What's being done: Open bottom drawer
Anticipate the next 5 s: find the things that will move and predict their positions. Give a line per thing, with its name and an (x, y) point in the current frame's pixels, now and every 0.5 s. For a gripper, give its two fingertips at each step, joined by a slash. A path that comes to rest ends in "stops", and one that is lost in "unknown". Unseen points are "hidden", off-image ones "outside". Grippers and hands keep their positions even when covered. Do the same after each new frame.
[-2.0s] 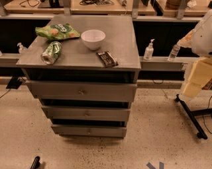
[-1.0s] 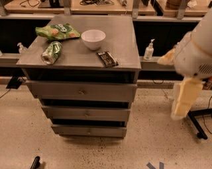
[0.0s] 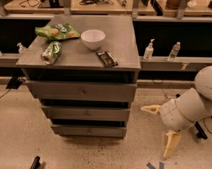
robot gripper with yellow fingers: (141, 109)/(163, 159) (130, 118)/(148, 162) (131, 124)/(147, 168) (126, 131)/(142, 168) (124, 134)/(139, 168) (120, 126)/(126, 164) (114, 117)/(111, 148) (112, 119)/(109, 149) (111, 125)/(109, 156) (110, 133)/(111, 166) (106, 134)/(107, 165)

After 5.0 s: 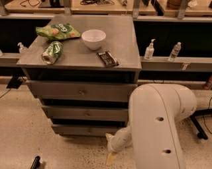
robot gripper with yellow fingers: (106, 134)/(107, 165) (108, 139)/(109, 168) (110, 139)/(109, 166) (111, 134)/(108, 162) (112, 130)/(106, 158) (113, 124)/(106, 149) (112, 121)/(106, 146) (110, 122)/(105, 143) (110, 123)/(106, 141) (109, 124)/(107, 138) (108, 126)/(107, 134)

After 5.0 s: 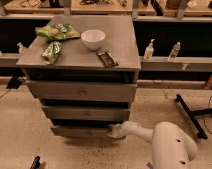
robot gripper with yellow fingers: (108, 126)/(107, 134) (108, 128)/(107, 137) (108, 131)/(107, 141) (107, 134)/(107, 151) (106, 137)/(107, 161) (105, 137)/(107, 161) (106, 134)/(107, 159) (106, 132)/(106, 157) (106, 130)/(105, 154) (107, 129)/(106, 152) (109, 130)/(107, 153)

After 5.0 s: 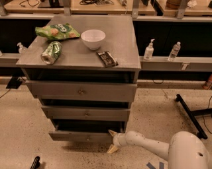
robot gripper with yellow fingers: (109, 130)/(107, 153) (110, 130)/(108, 154) (110, 131)/(107, 154) (109, 133)/(106, 151) (108, 133)/(105, 152) (107, 135)/(106, 155) (106, 136)/(106, 157) (105, 133)/(106, 160) (106, 128)/(106, 157) (106, 127)/(106, 155) (107, 128)/(106, 152)

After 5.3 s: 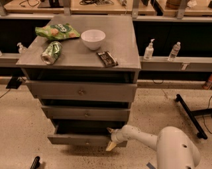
robot gripper with yellow fingers: (107, 128)/(106, 151) (107, 132)/(106, 151) (106, 135)/(106, 153) (106, 136)/(106, 154) (106, 135)/(106, 155) (106, 135)/(106, 157) (106, 131)/(106, 156) (107, 127)/(106, 155) (107, 126)/(107, 154) (107, 126)/(106, 152) (106, 132)/(105, 152)

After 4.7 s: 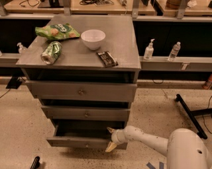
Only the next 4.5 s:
robot gripper with yellow fingers: (107, 128)/(106, 152) (106, 133)/(105, 153) (105, 136)/(104, 155) (105, 138)/(103, 155) (104, 140)/(103, 152) (104, 141)/(103, 155) (104, 141)/(104, 162) (105, 135)/(106, 162) (106, 124)/(105, 154) (108, 123)/(106, 153)

